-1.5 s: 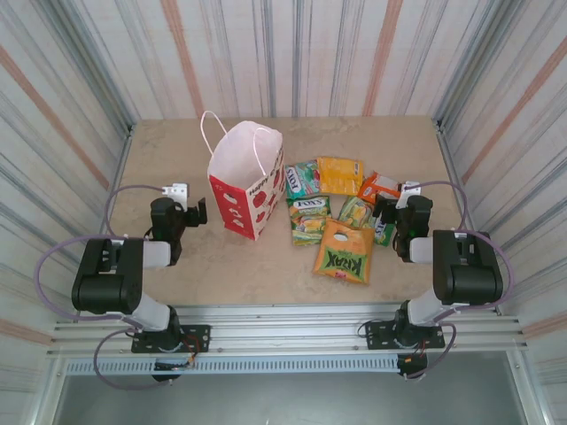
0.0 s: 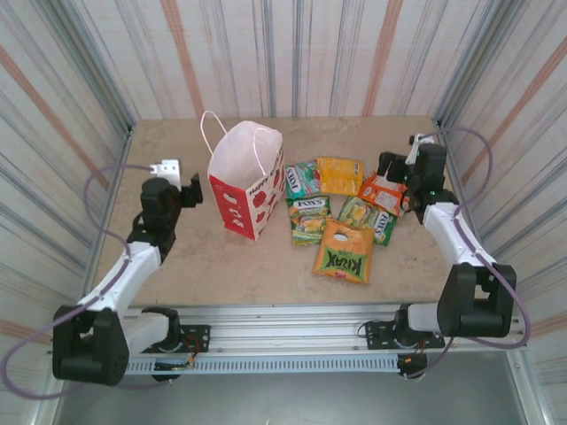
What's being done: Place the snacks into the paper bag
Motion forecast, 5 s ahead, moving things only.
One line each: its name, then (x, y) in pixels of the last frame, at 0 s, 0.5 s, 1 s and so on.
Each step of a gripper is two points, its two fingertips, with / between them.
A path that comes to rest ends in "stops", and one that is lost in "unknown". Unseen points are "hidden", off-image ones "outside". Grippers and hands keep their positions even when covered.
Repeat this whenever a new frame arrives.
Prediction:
red and white paper bag: (247, 180) (246, 179) (245, 179) (245, 178) (228, 179) (222, 179) stops
robot's left gripper: (168, 177)/(197, 176) (166, 165)/(191, 163) (188, 141)/(209, 138) (204, 120)/(205, 120) (169, 135)/(187, 131) (158, 165)/(183, 160) (184, 209)/(202, 204) (187, 214)/(204, 210) (186, 214)/(203, 209) (186, 214)/(203, 209) (203, 207)/(218, 212)
robot's right gripper: (381, 156)/(411, 163) (324, 167)/(351, 174) (294, 180)/(320, 186) (277, 170)/(303, 176) (261, 165)/(287, 169) (288, 166)/(313, 171) (343, 191)/(360, 202) (356, 242)/(373, 255) (353, 234)/(369, 246) (359, 241)/(363, 243) (360, 227)/(360, 227)

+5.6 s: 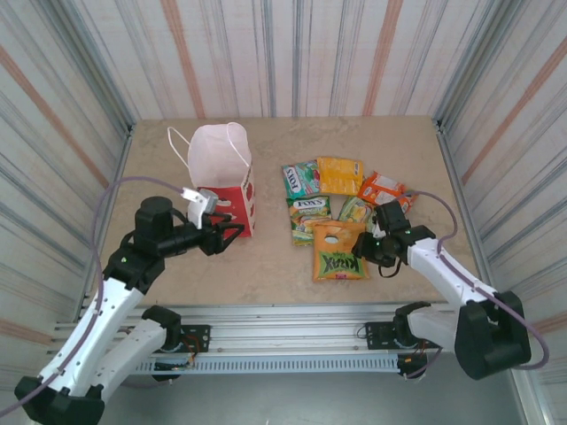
orange Krax snack bag: (339, 251) (340, 250) (338, 245) (320, 219) (304, 206) (296, 202) (272, 164) (242, 128) (223, 133) (210, 140) (221, 158)
robot's left gripper: (231, 218)/(243, 227) (235, 221)/(247, 230) (238, 222)/(250, 231) (263, 222)/(275, 230) (275, 218)/(286, 226) (283, 212)/(287, 216) (264, 182)/(266, 183) (228, 119)/(229, 119) (184, 106)/(185, 106) (206, 148)/(207, 148) (216, 156)/(219, 156)
robot's right gripper: (353, 251)/(369, 257) (352, 252)/(360, 254) (355, 244)/(356, 244) (339, 215)/(340, 215) (326, 200)/(326, 200) (318, 200)/(318, 200) (327, 201)/(335, 201) (323, 204)/(332, 205) (318, 210)/(327, 211) (313, 211)/(322, 213) (311, 211)/(320, 213)

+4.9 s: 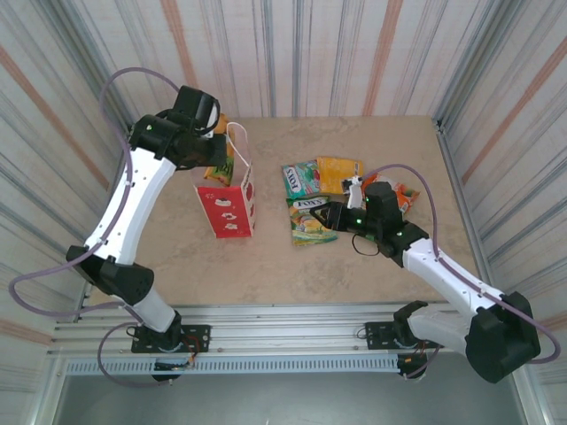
orange Krax snack bag: (220, 152) (228, 179) stops
green Fox's candy bag: (311, 220) (311, 220) (311, 220) (311, 220) (311, 220) (308, 219) (315, 220) (315, 192) (313, 191) (313, 181) (313, 176)
robot's left gripper: (215, 156)/(217, 156) (219, 156)/(231, 155) (207, 163)/(223, 165) (235, 207)/(248, 214) (255, 234)/(267, 245) (258, 231)/(270, 241) (262, 227)/(275, 236) (275, 206)/(289, 213) (281, 195)/(295, 201) (292, 188)/(303, 192) (304, 177)/(309, 181)
robot's right gripper: (311, 211)/(321, 213) (310, 210)/(320, 211) (319, 207)/(332, 210) (323, 205)/(337, 208) (317, 216)/(331, 218) (319, 215)/(320, 215) (325, 213)/(326, 213) (328, 188)/(329, 187) (329, 178)/(329, 178) (330, 171)/(330, 171) (332, 166)/(332, 166)

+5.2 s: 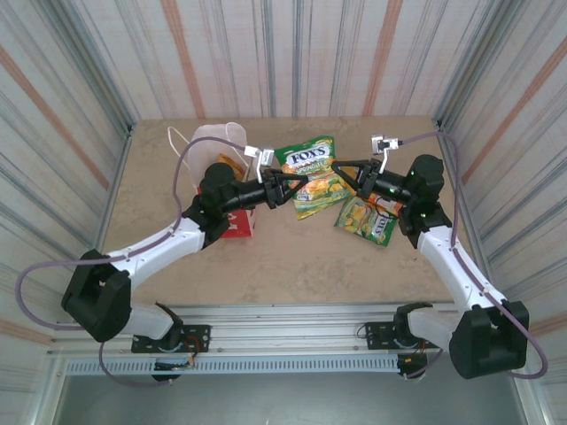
green Fox's candy bag: (313, 175) (302, 172) (261, 127) (222, 92) (217, 136) (220, 174) (225, 182) hidden (225, 182) stops
robot's left gripper: (302, 176)/(306, 179) (293, 173)/(295, 174) (254, 131)/(257, 133) (211, 99)/(214, 101) (200, 137)/(204, 138) (203, 151)/(217, 154) (212, 140)/(230, 146) (272, 163)/(286, 175) (316, 190)/(328, 202) (331, 187)/(343, 199) (336, 192)/(347, 203)
robot's right gripper: (333, 166)/(333, 166) (329, 171)/(334, 168) (312, 178)/(321, 176) (303, 185)/(314, 184) (302, 186)/(313, 186) (303, 190)/(314, 190) (314, 184)/(326, 186) (355, 186)/(369, 193) (398, 198)/(408, 211) (402, 200)/(409, 214) (399, 194)/(402, 199)

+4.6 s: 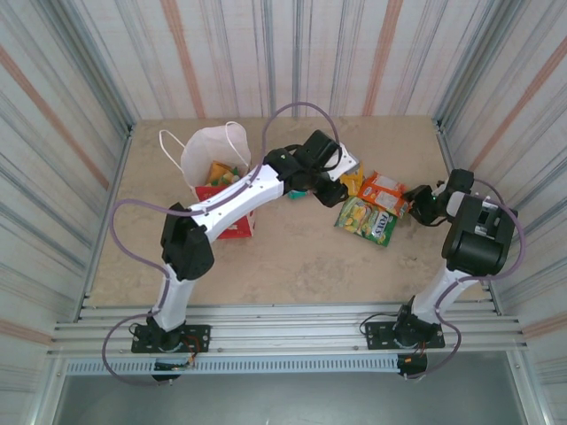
red-orange candy bag: (385, 194) (384, 193) (373, 183) (344, 172) (318, 197) (296, 216) (289, 210) (274, 176) (233, 116) (198, 109) (205, 149)
robot's left gripper: (334, 186)/(346, 198) (336, 190)/(347, 201) (333, 184)/(345, 195) (295, 165)/(309, 178) (272, 191)/(283, 208) (279, 198)/(287, 216) (288, 211)/(290, 217) (272, 186)/(276, 191) (223, 105)/(230, 108) (181, 113)/(189, 114) (201, 160)/(208, 160)
robot's right gripper: (401, 196)/(408, 209) (400, 194)/(401, 197) (385, 176)/(386, 177) (358, 169)/(360, 168) (324, 193)/(324, 190) (311, 210)/(311, 207) (306, 204)/(306, 201) (318, 184)/(330, 169) (309, 181)/(322, 172) (304, 188)/(316, 181) (302, 188)/(314, 182)

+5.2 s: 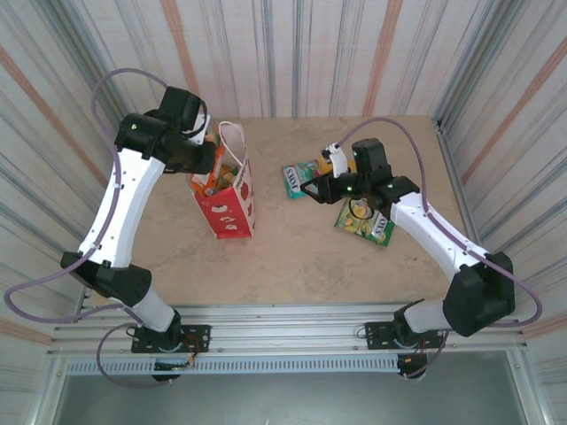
red-orange candy bag: (207, 165) (208, 164) (221, 179) (222, 181) hidden (222, 182) (222, 182) (222, 182) (222, 182) hidden hidden
green Fox's candy bag: (366, 220) (366, 220) (366, 220) (366, 220) (366, 220) (366, 220) (365, 220) (362, 217) (355, 214) (339, 219) (323, 224)
robot's left gripper: (202, 165)/(209, 165) (203, 167)/(209, 167) (199, 157)/(216, 158) (224, 179)/(240, 186) (288, 202)/(300, 213) (319, 203)/(329, 212) (326, 207)/(336, 215) (327, 204)/(337, 213) (324, 200)/(335, 208) (295, 191)/(306, 204) (295, 206)/(298, 229)
robot's right gripper: (302, 188)/(313, 183) (301, 190)/(313, 185) (303, 192)/(315, 188) (348, 190)/(361, 195) (385, 214)/(394, 224) (381, 220)/(390, 231) (388, 219)/(397, 230) (380, 223)/(381, 223) (375, 205)/(375, 205) (357, 200)/(357, 200) (335, 217)/(335, 217)

